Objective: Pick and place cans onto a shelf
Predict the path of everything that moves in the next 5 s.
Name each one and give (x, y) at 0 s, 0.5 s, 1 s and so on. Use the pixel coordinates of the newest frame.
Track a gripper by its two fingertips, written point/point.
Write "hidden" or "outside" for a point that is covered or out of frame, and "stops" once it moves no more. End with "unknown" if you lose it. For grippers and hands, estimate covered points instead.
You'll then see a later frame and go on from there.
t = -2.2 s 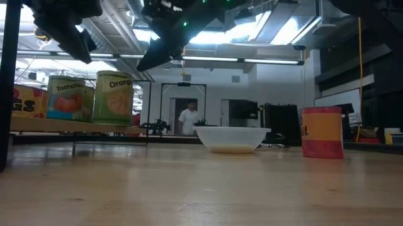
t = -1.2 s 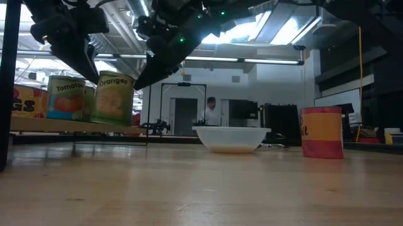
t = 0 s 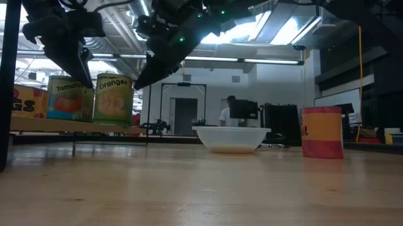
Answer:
green oranges can: (113, 99) (108, 99) (100, 98) stops
robot's left gripper: (91, 88)/(88, 86) (88, 71)/(83, 66) (88, 70)/(84, 66) (84, 68)/(78, 63) stops
robot's right gripper: (135, 88)/(136, 88) (135, 93)/(136, 93) (126, 101)/(127, 102) (159, 74)/(160, 76) (229, 59)/(229, 60) (328, 69)/(328, 70) (308, 92)/(310, 93) (297, 98)/(300, 99) (299, 100)/(301, 101) (301, 113)/(304, 113) (303, 113)/(306, 114)

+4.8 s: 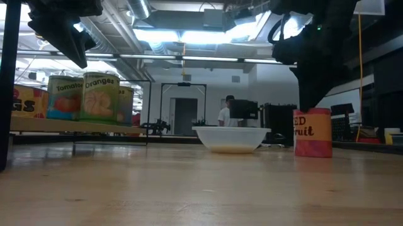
mixed fruit can: (313, 132) (316, 132) (292, 100) (182, 49) (147, 87) (155, 118) (157, 126) stops
robot's left gripper: (85, 67)/(78, 62) (87, 66)/(80, 60) (94, 60)/(88, 54) (95, 59)/(89, 54) (95, 60)/(89, 54) (95, 59)/(89, 54) (96, 59)/(90, 53) (121, 29)/(114, 20) (153, 33)/(145, 23) (149, 95)/(140, 91) (151, 100)/(143, 98)
robot's right gripper: (303, 113)/(306, 114) (304, 113)/(305, 113) (287, 79)/(287, 79) outside (162, 52)/(162, 53) (170, 89)/(168, 89) (171, 89)/(167, 90) (208, 53)/(205, 56) (234, 75)/(230, 77) (216, 75)/(214, 77) (216, 75)/(213, 76)

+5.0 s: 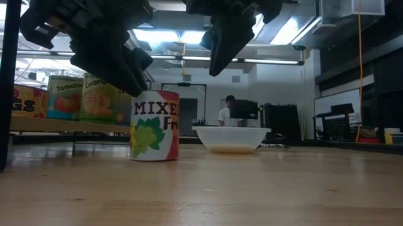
mixed fruit can: (155, 126) (148, 126) (126, 91) (77, 55) (38, 67) (33, 85) (31, 93) stops
robot's left gripper: (151, 100)/(143, 98) (146, 101)/(145, 101) (138, 54)/(138, 54) (67, 9)/(67, 8) (24, 43)/(24, 43) (13, 69)/(12, 68) (13, 71)/(5, 68) (16, 70)/(3, 64) (60, 25)/(51, 16) (98, 9)/(91, 3) (100, 22)/(93, 17)
robot's right gripper: (216, 75)/(213, 76) (229, 60)/(226, 63) (239, 36)/(236, 39) (231, 30)/(229, 33) (227, 28)/(225, 31) (227, 28)/(225, 31) (227, 28)/(225, 31) (227, 28)/(225, 31) (225, 27)/(224, 30) (229, 27)/(229, 37) outside

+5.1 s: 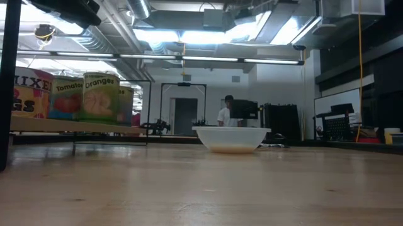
diced tomatoes can: hidden hidden hidden hidden hidden (272, 90) (212, 74) (137, 54) (101, 56) (93, 73) (85, 89)
robot's left gripper: (100, 22)/(93, 18) (100, 22)/(92, 17) (100, 22)/(92, 17) (100, 22)/(92, 17) (100, 22)/(92, 17) (105, 10)/(98, 4) (104, 9)/(97, 3) outside outside outside outside
robot's right gripper: outside outside outside outside outside (389, 65)/(388, 67) (168, 47)/(168, 48) (125, 27)/(125, 28) (99, 53)/(100, 53) (94, 77)/(94, 78) (93, 83)/(94, 84)

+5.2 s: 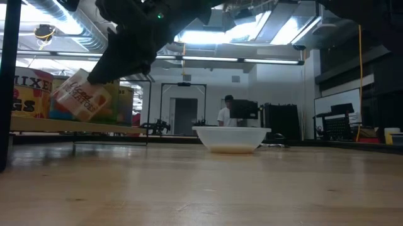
diced tomatoes can: (81, 95) (87, 100) (91, 103) (92, 104) (92, 104) (89, 103) (83, 103) stops
robot's left gripper: outside outside outside outside (70, 37)/(58, 28) (61, 77)/(49, 72) (61, 92)/(51, 89) (53, 99)/(44, 97) (35, 99)/(24, 95) (52, 97)/(43, 94) (54, 97)/(46, 95)
robot's right gripper: (92, 82)/(94, 83) (90, 80)/(92, 82) (85, 75)/(87, 76) (119, 58)/(120, 60) (127, 86)/(129, 87) (119, 96)/(121, 97) (111, 92)/(113, 93) (107, 89)/(109, 90) (113, 89)/(114, 90) (110, 87)/(111, 88) (106, 84)/(108, 85)

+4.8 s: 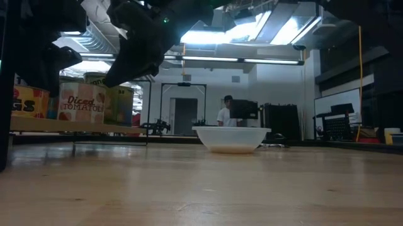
diced tomatoes can: (81, 103) (81, 103) (76, 102) (73, 102) stops
robot's left gripper: (54, 97)/(46, 95) (46, 98)/(36, 95) (53, 98)/(44, 96) (49, 101)/(40, 99) (43, 82)/(33, 78) (46, 54)/(39, 51) (35, 59)/(29, 58) (32, 72)/(26, 72) (34, 78)/(29, 77) (59, 51)/(53, 49) outside
robot's right gripper: (106, 84)/(108, 85) (115, 89)/(116, 90) (104, 95)/(106, 96) (100, 91)/(102, 92) (102, 93)/(104, 94) (117, 86)/(118, 87) (118, 86)/(119, 87) (118, 86)/(119, 87) (118, 86)/(119, 87) (120, 85)/(121, 87) (165, 50)/(165, 51)

